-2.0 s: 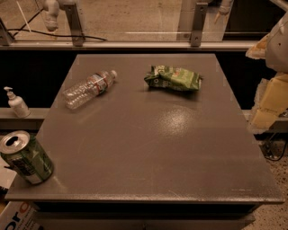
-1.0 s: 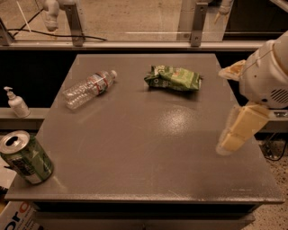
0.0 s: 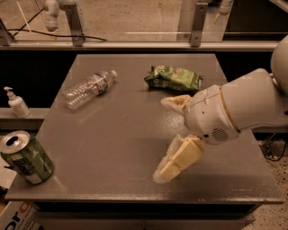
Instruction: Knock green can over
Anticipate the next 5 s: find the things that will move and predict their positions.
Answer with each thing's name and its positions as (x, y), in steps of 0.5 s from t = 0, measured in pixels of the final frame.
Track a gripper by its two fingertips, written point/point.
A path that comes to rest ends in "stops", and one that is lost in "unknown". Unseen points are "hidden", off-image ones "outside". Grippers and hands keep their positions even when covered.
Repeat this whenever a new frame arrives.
green soda can: (27, 158) (27, 158) (27, 158) (27, 158) (27, 158) (27, 158) (27, 158) (27, 158) (19, 164) (34, 154) (58, 139)
robot gripper: (158, 180)/(162, 102) (151, 178)/(156, 99) (140, 180)/(148, 100) (118, 184)/(129, 104) (82, 190)/(99, 113) (54, 196)/(77, 119) (27, 204)/(58, 124) (8, 202)/(35, 130) (0, 189)/(19, 143) (16, 175)/(34, 136) (42, 157)/(59, 122)

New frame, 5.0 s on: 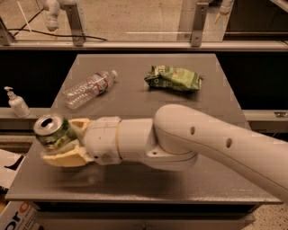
green soda can: (58, 139) (55, 117) (65, 115) (82, 122) (99, 129) (124, 129) (139, 127) (136, 128) (134, 127) stops
robot gripper: (42, 157)/(59, 122) (43, 140)/(56, 100) (57, 138)/(67, 98) (77, 145)/(85, 107) (97, 151)/(104, 115) (123, 150)/(125, 116) (139, 146)/(139, 115) (136, 147)/(137, 116) (134, 146)/(136, 115) (128, 155)/(133, 107) (123, 165)/(130, 100)

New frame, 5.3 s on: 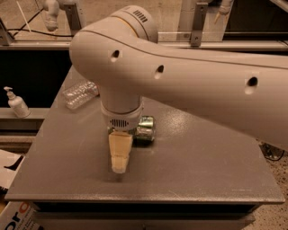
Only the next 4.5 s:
green soda can: (132, 128) (133, 124) (134, 123) (134, 122) (134, 118) (135, 115) stops
robot gripper: (119, 172)/(128, 95) (117, 171)/(130, 95) (117, 171)/(133, 95) (115, 167)/(137, 93) (119, 159)/(144, 89) (125, 157)/(152, 96) (131, 159)/(159, 102) (134, 160)/(162, 102) (137, 160)/(165, 102) (139, 161)/(167, 102)

